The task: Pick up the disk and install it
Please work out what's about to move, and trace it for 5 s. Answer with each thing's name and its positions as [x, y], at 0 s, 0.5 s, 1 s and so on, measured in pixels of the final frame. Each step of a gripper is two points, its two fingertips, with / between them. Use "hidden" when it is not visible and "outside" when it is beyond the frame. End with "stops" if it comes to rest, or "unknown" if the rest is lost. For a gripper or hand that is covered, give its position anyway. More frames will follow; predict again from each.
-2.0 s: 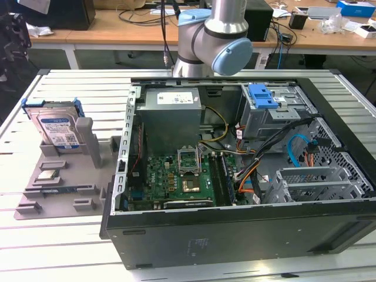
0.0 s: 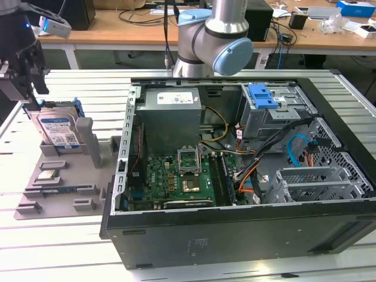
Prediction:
hard disk in blue caddy: [58, 126] [58, 126] [59, 126] [59, 125] [59, 125] [59, 125] [59, 125] [59, 122] [58, 119] [58, 115] [56, 110]
gripper: [43, 95]/[35, 110] [46, 101]/[39, 116] [51, 112]/[46, 125] [51, 115]/[48, 123] [51, 115]/[48, 123] [51, 115]/[48, 123] [51, 115]/[48, 123] [50, 111]/[47, 119] [49, 107]/[45, 115] [47, 103]/[44, 111] [45, 97]/[42, 105]

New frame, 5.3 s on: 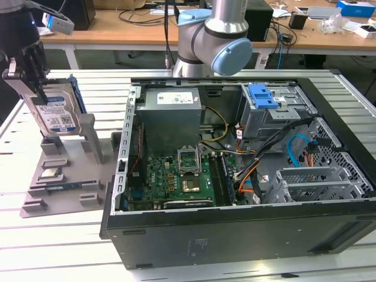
hard disk in blue caddy: [56, 107] [54, 103] [53, 99] [51, 94] [49, 88] [48, 83] [46, 78] [44, 73] [43, 69] [40, 63] [37, 56]
gripper: [44, 95]/[41, 103] [42, 89]/[38, 97] [40, 84]/[36, 92] [37, 76]/[33, 84] [35, 72]/[31, 79] [33, 67]/[28, 74] [30, 62]/[26, 69] [28, 57]/[24, 64] [26, 52]/[22, 59] [24, 47]/[19, 54] [21, 40]/[16, 47]

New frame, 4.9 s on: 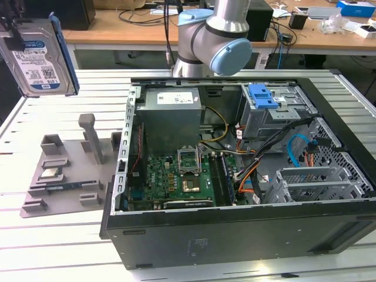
hard disk in blue caddy: [38, 58] [33, 46] [29, 37] [26, 30] [26, 29] [33, 29] [45, 29] [56, 29] [68, 30] [80, 30] [92, 30]
gripper: [22, 42]/[16, 49] [17, 31]/[11, 38] [11, 18]/[5, 24] [7, 10]/[1, 16] [7, 10]/[1, 16] [12, 10]/[6, 16] [29, 10]/[24, 16] [42, 10]/[38, 16] [57, 10]/[53, 16] [70, 10]/[67, 16] [83, 11]/[80, 16]

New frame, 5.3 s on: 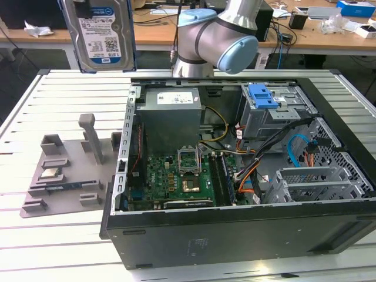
hard disk in blue caddy: [99, 30] [117, 30] [133, 31] [147, 31] [156, 31] [166, 31] [174, 31] [175, 33] [175, 35] [176, 38] [176, 41]
gripper: [89, 11]/[87, 16] [106, 11]/[104, 17] [120, 11]/[119, 17] [133, 11]/[133, 17] [145, 11]/[146, 17] [158, 12]/[159, 17] [162, 12]/[163, 17] [162, 13]/[163, 18] [162, 16]/[163, 22] [162, 18]/[163, 25] [162, 21]/[163, 27]

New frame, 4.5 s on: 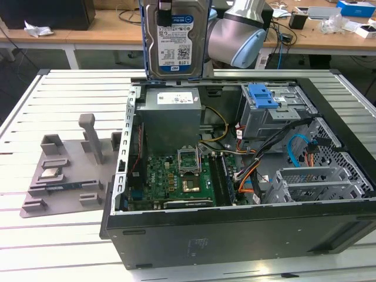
hard disk in blue caddy: [176, 38] [176, 41] [176, 44] [176, 47] [177, 50] [177, 53] [177, 57] [177, 61] [178, 66] [178, 72] [178, 77]
gripper: [162, 18]/[163, 25] [162, 21]/[163, 27] [162, 23]/[163, 30] [162, 26]/[163, 33] [162, 29]/[163, 37] [162, 32]/[163, 40] [162, 37]/[163, 45] [162, 40]/[163, 49] [162, 43]/[163, 53] [162, 48]/[163, 58] [162, 52]/[163, 63]

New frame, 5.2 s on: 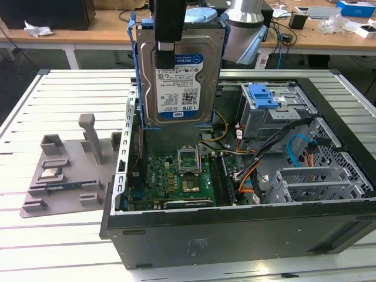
hard disk in blue caddy: [179, 79] [179, 84] [180, 90] [180, 95] [181, 101] [193, 105] [205, 108] [217, 112] [229, 115] [242, 117] [257, 117]
gripper: [162, 55]/[163, 65] [162, 59]/[163, 71] [161, 64]/[163, 75] [161, 68]/[163, 80] [161, 75]/[163, 89] [161, 84]/[163, 99] [164, 90]/[166, 106] [188, 90]/[192, 106] [208, 91]/[213, 107] [224, 92]/[230, 107] [239, 92]/[247, 108]

